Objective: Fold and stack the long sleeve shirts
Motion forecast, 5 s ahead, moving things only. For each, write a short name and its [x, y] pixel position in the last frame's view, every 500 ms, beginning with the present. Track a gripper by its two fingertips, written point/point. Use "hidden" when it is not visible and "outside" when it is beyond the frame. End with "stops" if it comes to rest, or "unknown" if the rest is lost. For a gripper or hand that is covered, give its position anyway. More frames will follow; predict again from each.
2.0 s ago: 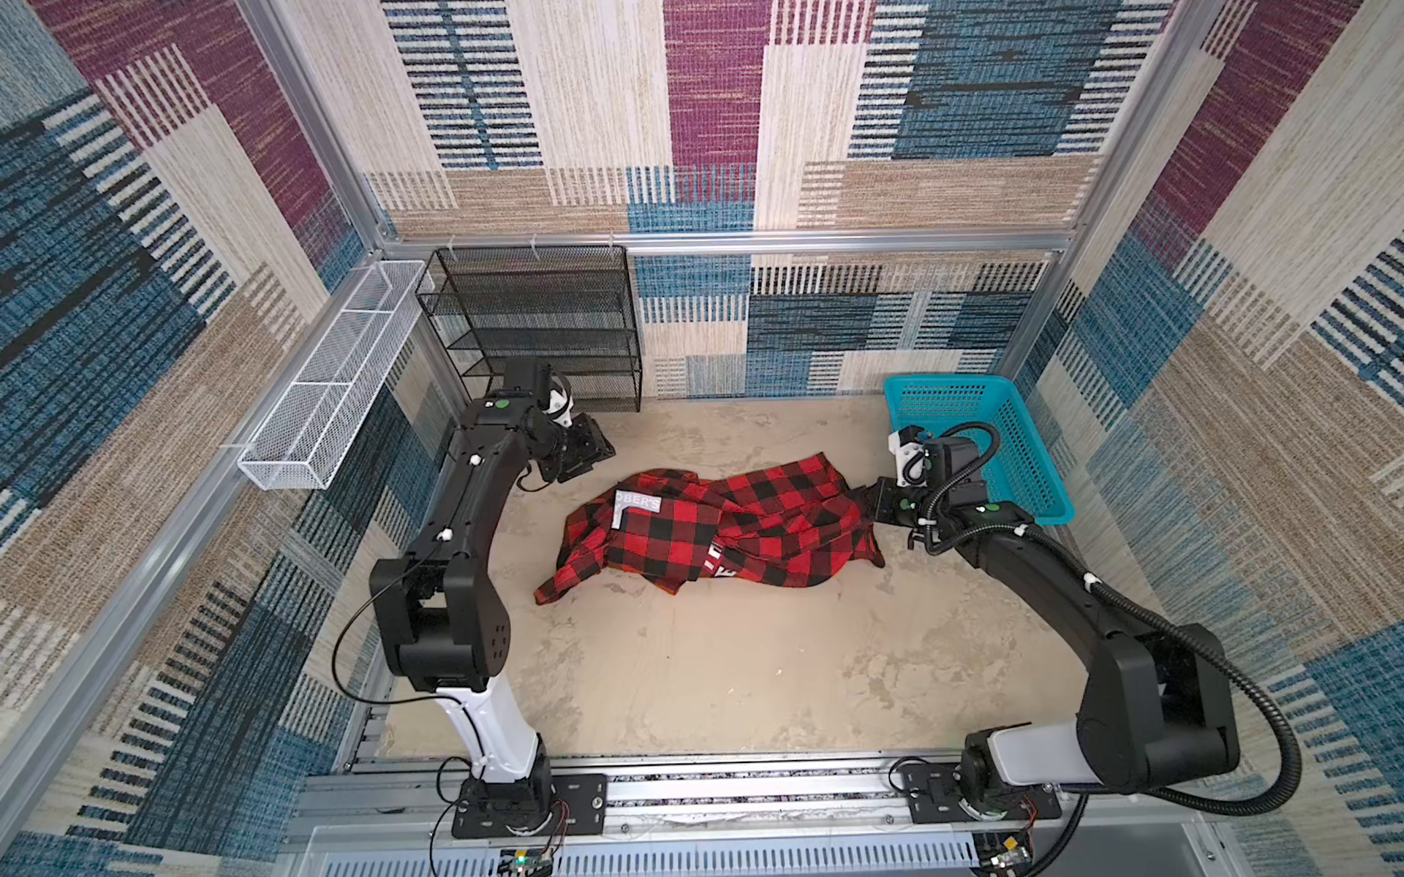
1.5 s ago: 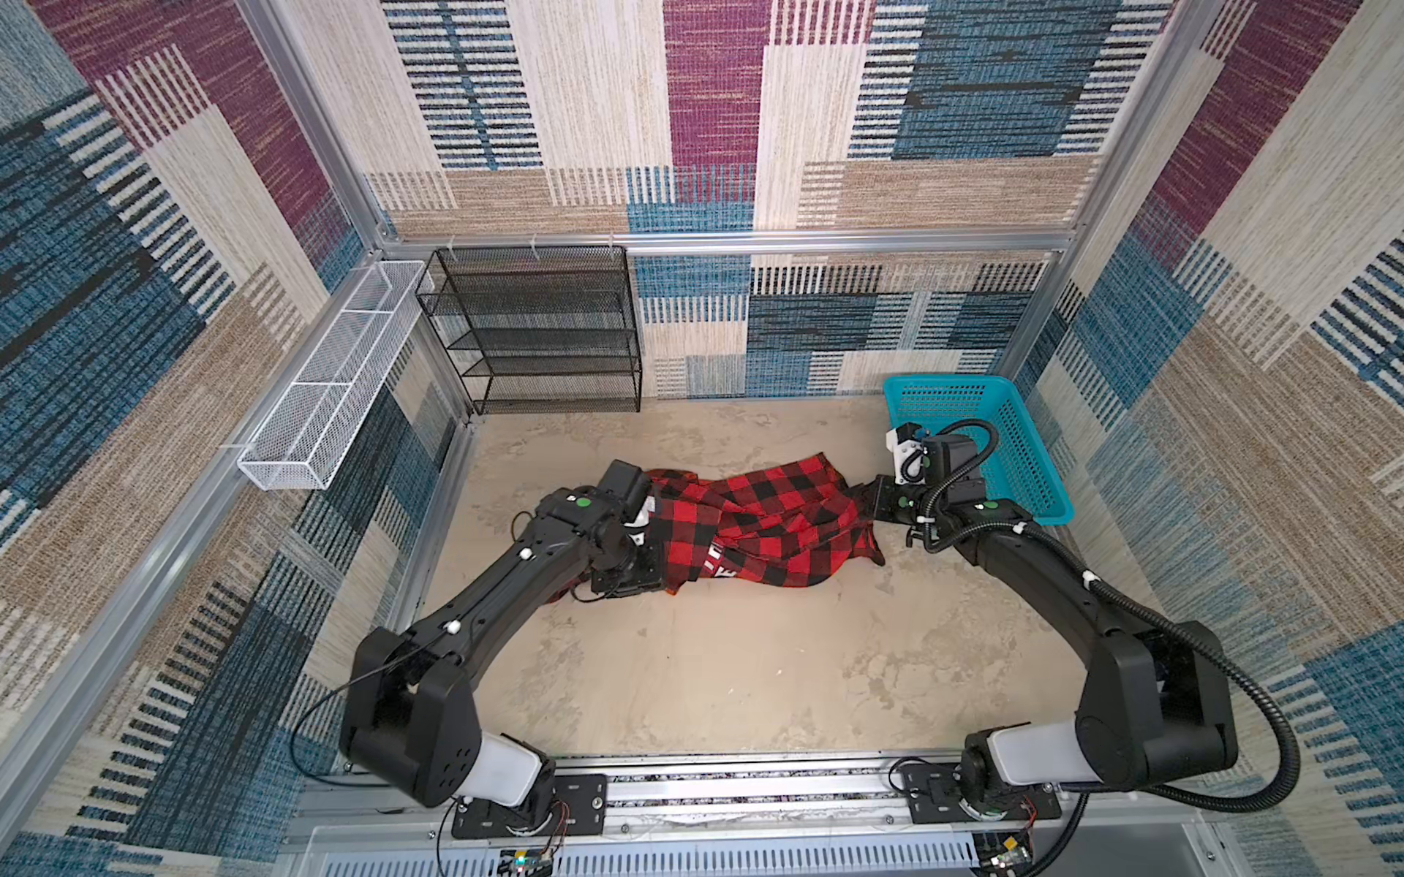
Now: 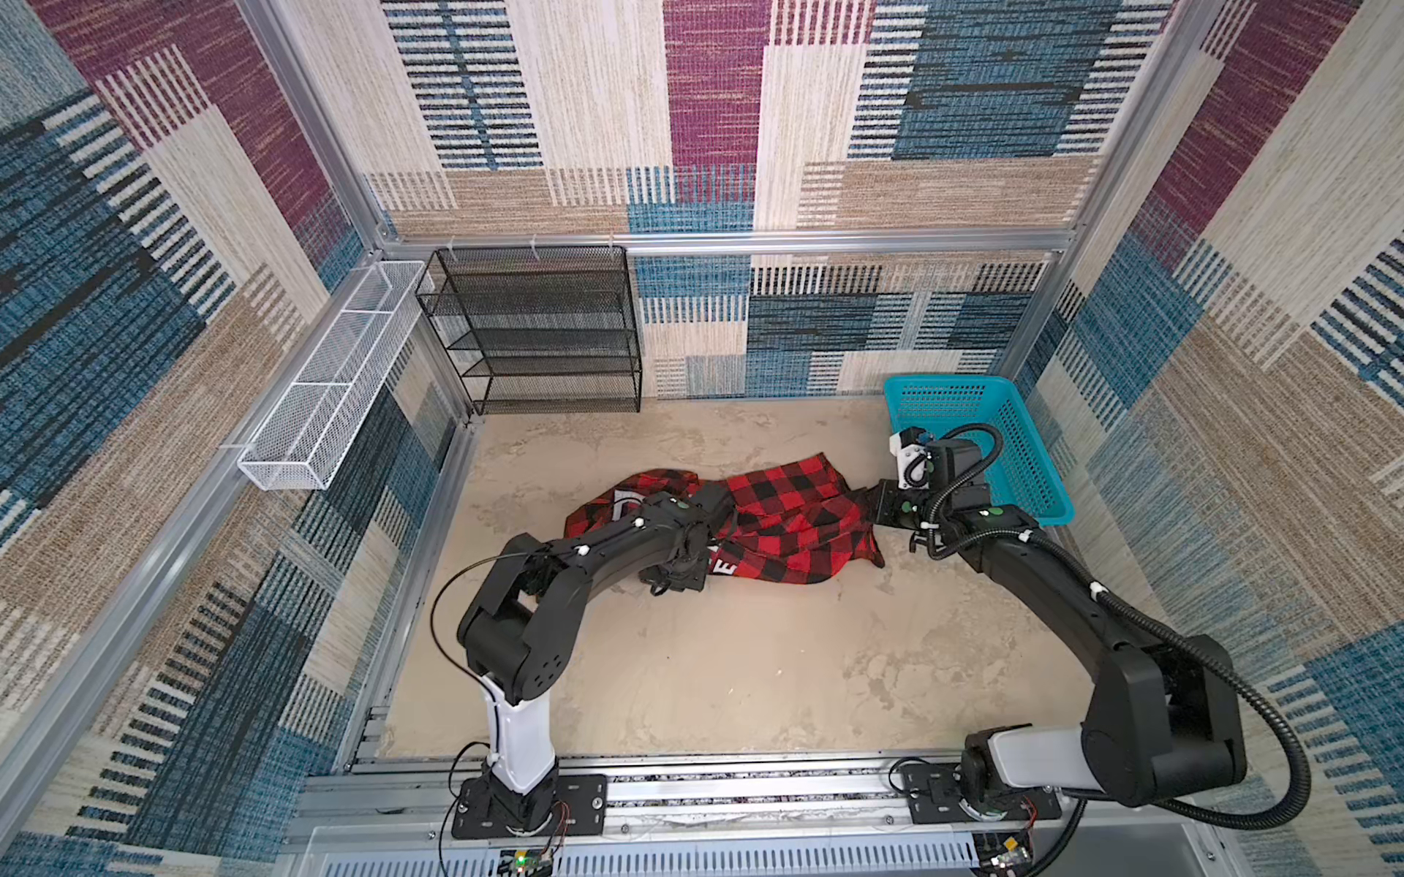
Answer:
red and black plaid shirt: [720, 526] [706, 539] [683, 512] [679, 500] [705, 511] [724, 525] [733, 533] stops
robot's left gripper: [670, 580]/[671, 580] [644, 547]/[645, 547] [592, 443]/[593, 443] [605, 298]/[605, 298] [597, 369]/[598, 368] [587, 562]/[588, 561] [587, 549]/[588, 549] [583, 560]/[584, 559] [578, 551]/[579, 551] [576, 538]/[577, 538] [570, 535]/[571, 535]
robot's right gripper: [861, 497]/[861, 497] [863, 494]/[863, 494] [869, 474]/[869, 474] [867, 403]/[868, 403] [881, 406]/[881, 406] [881, 550]/[882, 550] [880, 556]/[900, 565] [858, 614]/[879, 622] [828, 653]/[864, 649] [824, 655]/[860, 646] [837, 662]/[866, 654]

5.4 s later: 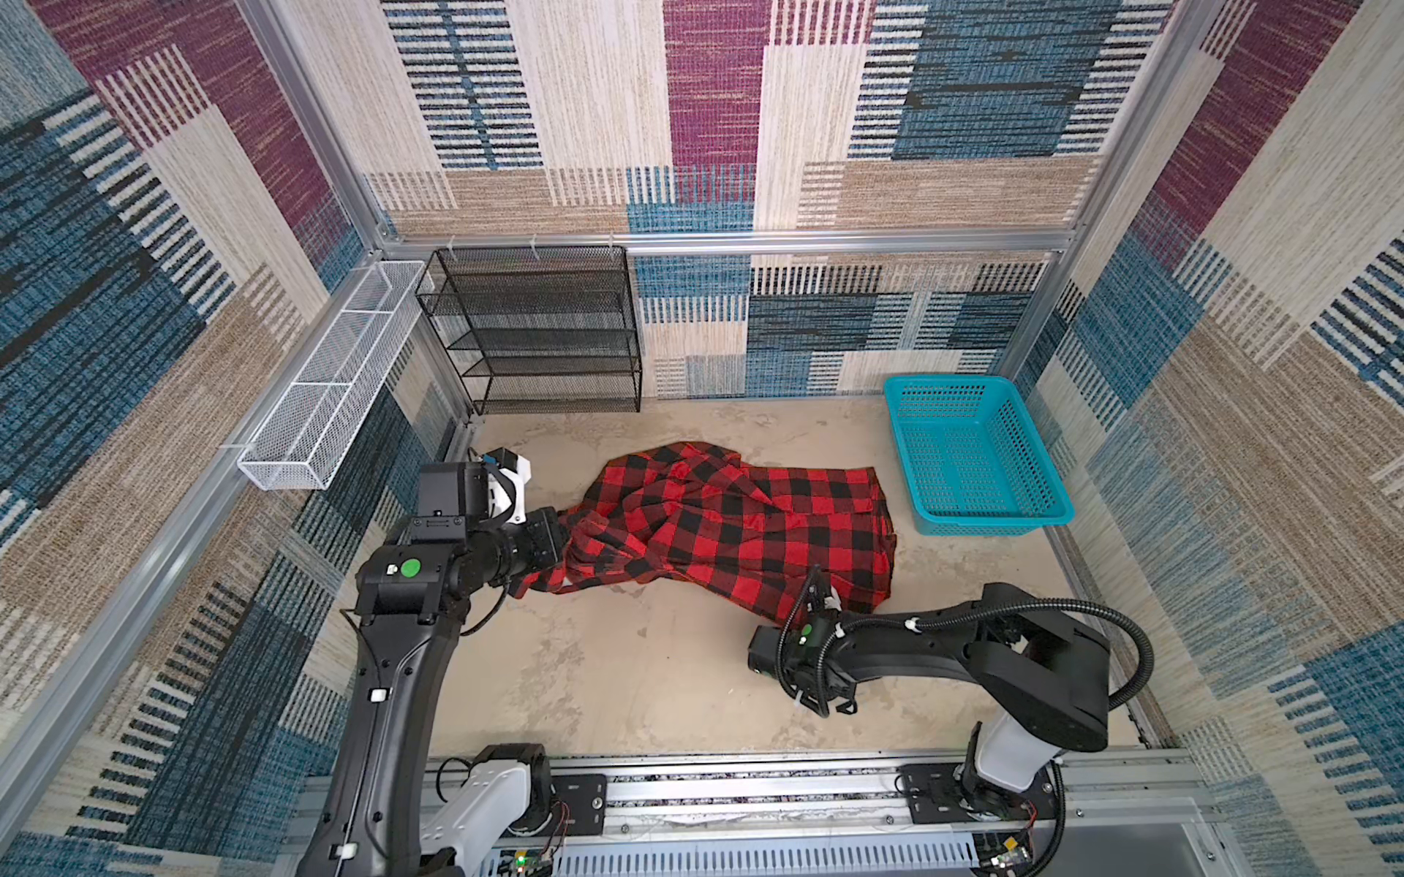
robot's left gripper: [566, 535]/[567, 534] [565, 534]/[566, 533] [574, 528]/[575, 527] [601, 523]/[602, 523] [622, 485]/[623, 485] [616, 492]/[617, 491] [626, 487]/[626, 487] [603, 476]/[628, 473] [557, 521]/[589, 515] [563, 560]/[566, 558] [564, 554]/[564, 554]
robot's right gripper: [850, 654]/[867, 649] [851, 635]/[852, 635] [857, 599]/[858, 599] [887, 586]/[888, 586] [860, 556]/[861, 556] [870, 559]/[871, 559] [874, 554]/[875, 553] [871, 515]/[891, 515] [842, 519]/[863, 519] [816, 541]/[828, 542] [825, 549]/[835, 551]

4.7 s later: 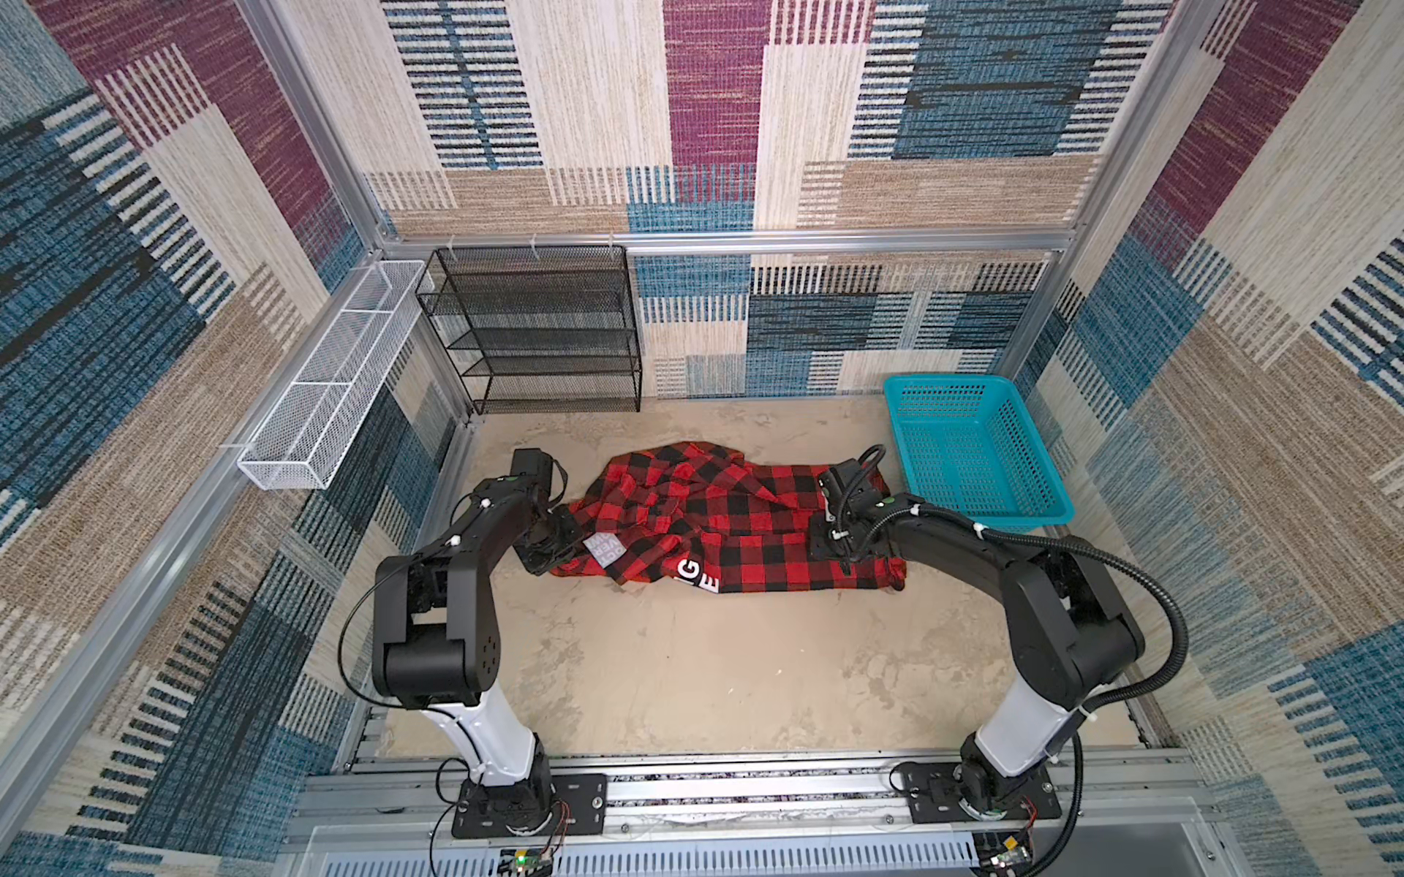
robot's left gripper: [568, 558]/[569, 558] [559, 547]/[559, 547] [545, 508]/[555, 503] [558, 567]/[567, 558] [561, 567]/[570, 553] [568, 538]/[568, 538] [549, 526]/[550, 525] [539, 565]/[566, 549] [579, 524]/[600, 509] [605, 524]/[622, 513] [622, 494]/[623, 493]
robot's right gripper: [813, 545]/[825, 546] [829, 532]/[839, 533] [833, 522]/[843, 523] [820, 533]/[829, 533] [820, 535]/[828, 535] [820, 537]/[828, 537] [823, 537]/[829, 538] [822, 532]/[831, 532] [782, 544]/[798, 543] stops

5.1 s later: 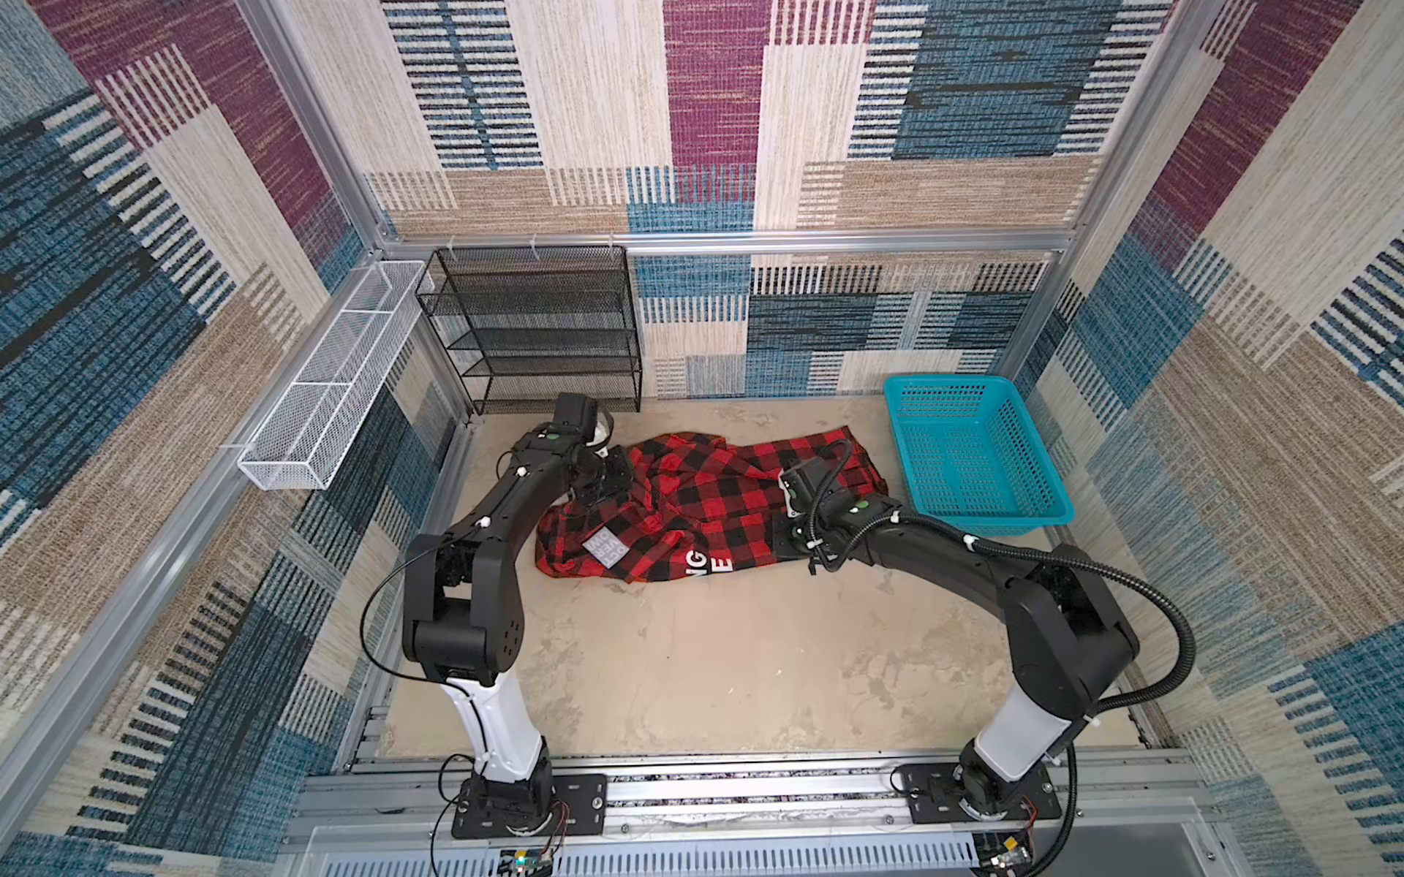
robot's left gripper: [631, 487]/[632, 487] [710, 461]/[711, 461] [745, 443]/[745, 443] [764, 444]/[764, 444] [773, 460]/[773, 459] [771, 464]/[773, 463] [751, 499]/[765, 489] [723, 501]/[738, 493] [709, 506]/[724, 499] [648, 524]/[666, 516] [649, 532]/[649, 532]
robot's right gripper: [765, 538]/[782, 539] [776, 514]/[796, 521] [792, 508]/[808, 524] [791, 480]/[793, 505] [783, 454]/[778, 475] [777, 441]/[778, 444] [820, 458]/[823, 459] [858, 484]/[863, 484] [863, 494]/[878, 494] [846, 471]/[888, 471] [722, 494]/[743, 491]

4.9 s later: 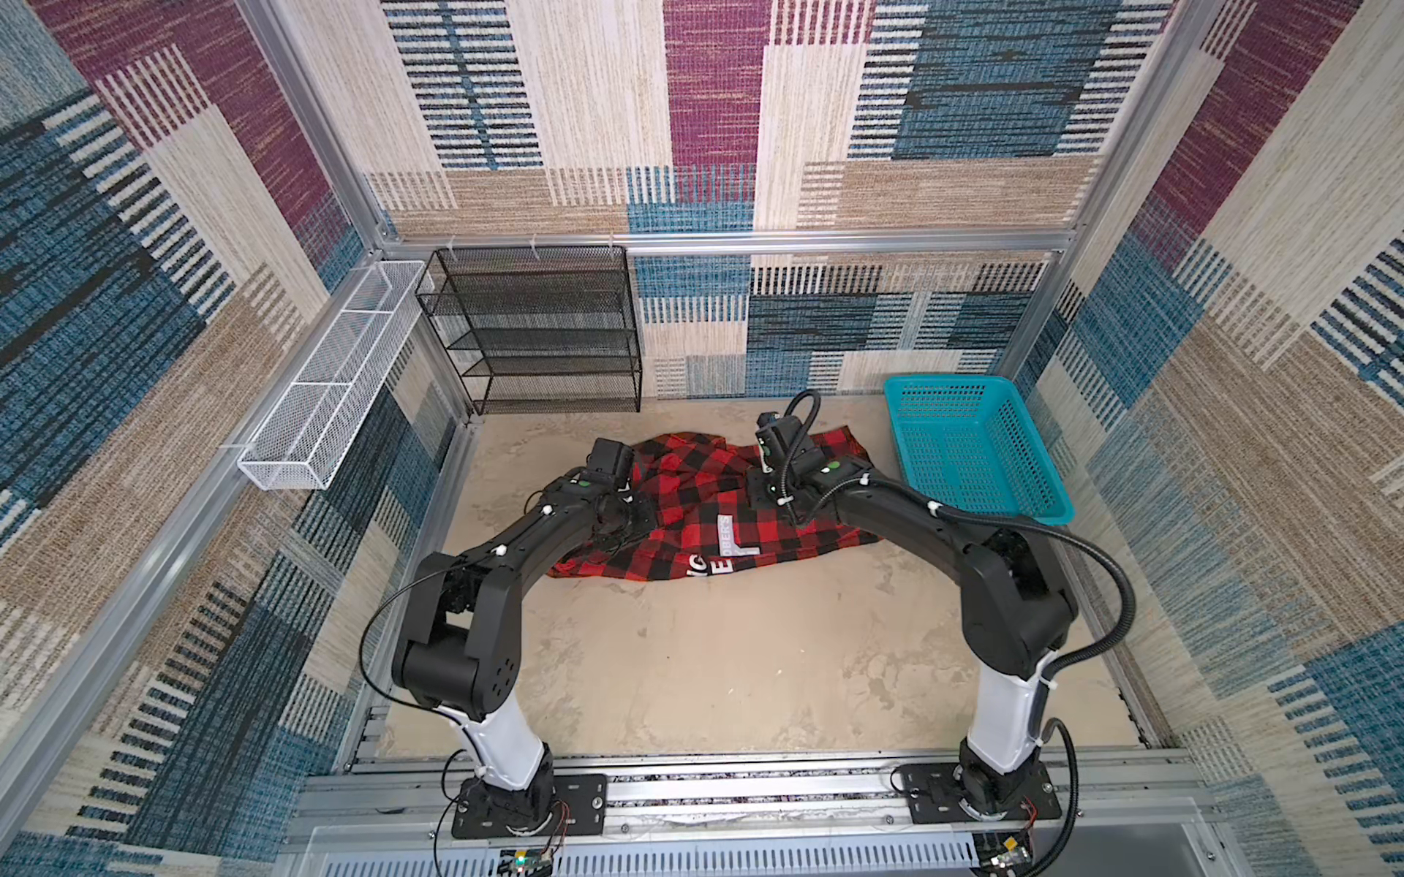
robot's left gripper: [648, 531]/[648, 531] [639, 544]/[639, 544] [616, 543]/[616, 543] [615, 541]/[615, 541] [584, 556]/[584, 556] [595, 527]/[595, 527] [634, 540]/[634, 540] [595, 555]/[595, 555] [606, 545]/[606, 545] stops
robot's right gripper: [746, 487]/[769, 484] [706, 513]/[724, 511] [735, 499]/[756, 499] [732, 521]/[752, 519] [768, 529]/[786, 529] [790, 492]/[815, 493] [828, 509]/[851, 512] [789, 542]/[812, 547] [831, 521]/[861, 528] [854, 546]/[888, 556] [864, 514]/[869, 515]

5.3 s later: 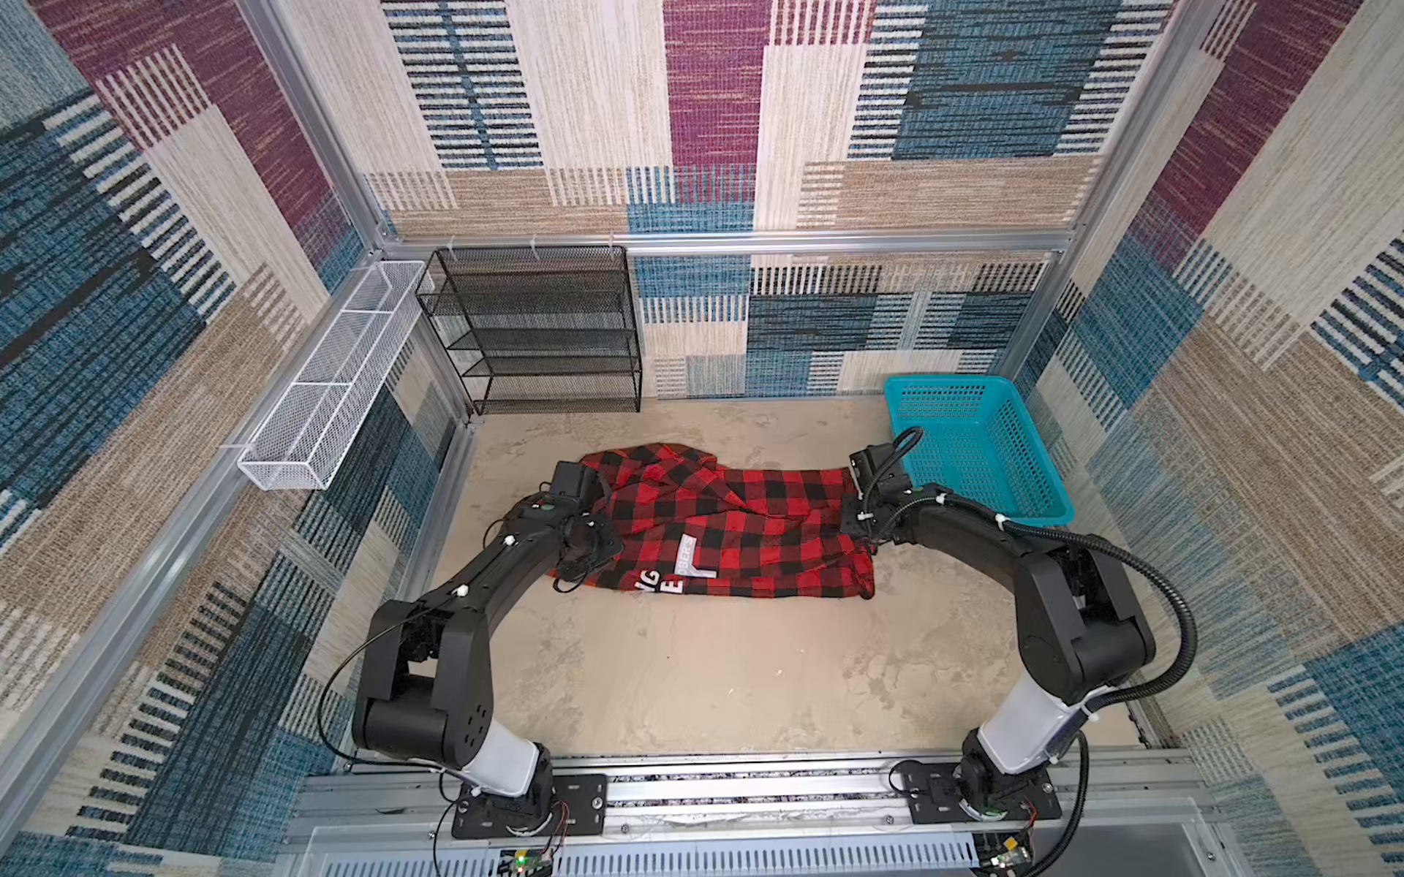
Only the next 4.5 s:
red and black plaid shirt: [711, 526] [711, 526] [705, 521] [711, 533] [720, 550] [718, 551] stops
robot's left gripper: [609, 557]/[609, 557] [610, 542]/[610, 542] [608, 562]/[608, 562] [587, 598]/[587, 598] [598, 539]/[598, 539] [631, 583]/[631, 583] [633, 588]/[633, 588] [636, 608]/[636, 608] [628, 591]/[628, 591] [627, 560]/[627, 560]
robot's right gripper: [848, 517]/[865, 519] [804, 505]/[836, 508] [810, 525]/[836, 534] [813, 548]/[843, 556] [772, 510]/[801, 511] [733, 518]/[755, 514] [744, 490]/[747, 489] [742, 455]/[744, 454] [739, 508]/[758, 499] [811, 534]/[829, 539]

